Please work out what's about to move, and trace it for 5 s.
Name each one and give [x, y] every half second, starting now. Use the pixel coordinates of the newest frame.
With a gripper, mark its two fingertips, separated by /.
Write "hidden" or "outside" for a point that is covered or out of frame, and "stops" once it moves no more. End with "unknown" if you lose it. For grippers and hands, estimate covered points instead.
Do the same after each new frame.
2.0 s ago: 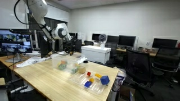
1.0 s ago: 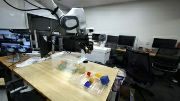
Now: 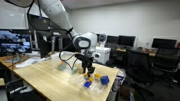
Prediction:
yellow and green toy block: [77, 65] [77, 65] [77, 65] [77, 65] [76, 65] [76, 65] [76, 65] [76, 65] [76, 65] [74, 65] [72, 65]
gripper: [89, 76]/[85, 73] [93, 69]/[87, 65] [88, 53]/[81, 52] [73, 55]/[66, 54] [69, 58]/[61, 58] [67, 62]/[58, 61] [66, 61]/[58, 61] [70, 60]/[62, 60] [77, 63]/[69, 63] [79, 64]/[72, 65] [77, 63]/[76, 63]

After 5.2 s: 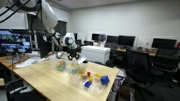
yellow and green toy block: [72, 65] [72, 65] [72, 64] [72, 64] [73, 64] [72, 64] [72, 64] [74, 64] [76, 65] stops
clear plastic bin: [67, 63] [67, 63] [67, 63] [68, 62] [68, 62] [68, 62] [68, 62] [71, 62] stops
gripper: [77, 62]/[74, 63] [75, 61]/[68, 63] [77, 60]/[70, 62] [77, 63]/[70, 64] [76, 64]/[71, 65] [76, 62]/[71, 63] [77, 57]/[71, 59] [83, 60]/[76, 61] [82, 66]/[75, 66] [78, 65]/[70, 65] [78, 57]/[72, 57]

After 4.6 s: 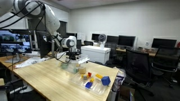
gripper: [77, 65]/[70, 65] [79, 56]/[72, 56] [80, 57]/[73, 58] [80, 62]/[73, 62] [80, 63]/[73, 63] [81, 61]/[74, 61] [81, 64]/[74, 64] [77, 65]/[70, 64] [76, 56]/[69, 56] [77, 57]/[70, 58] [79, 65]/[72, 65]

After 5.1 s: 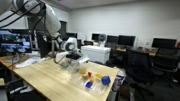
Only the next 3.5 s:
yellow and green toy block: [75, 66] [75, 66] [77, 64] [82, 59] [87, 54] [88, 62] [87, 73] [86, 78]
gripper: [79, 65]/[72, 65] [78, 66]/[73, 66] [79, 65]/[74, 66] [80, 56]/[76, 57] [88, 49]/[84, 48] [93, 64]/[89, 62] [89, 75]/[86, 71] [90, 74]/[85, 69]

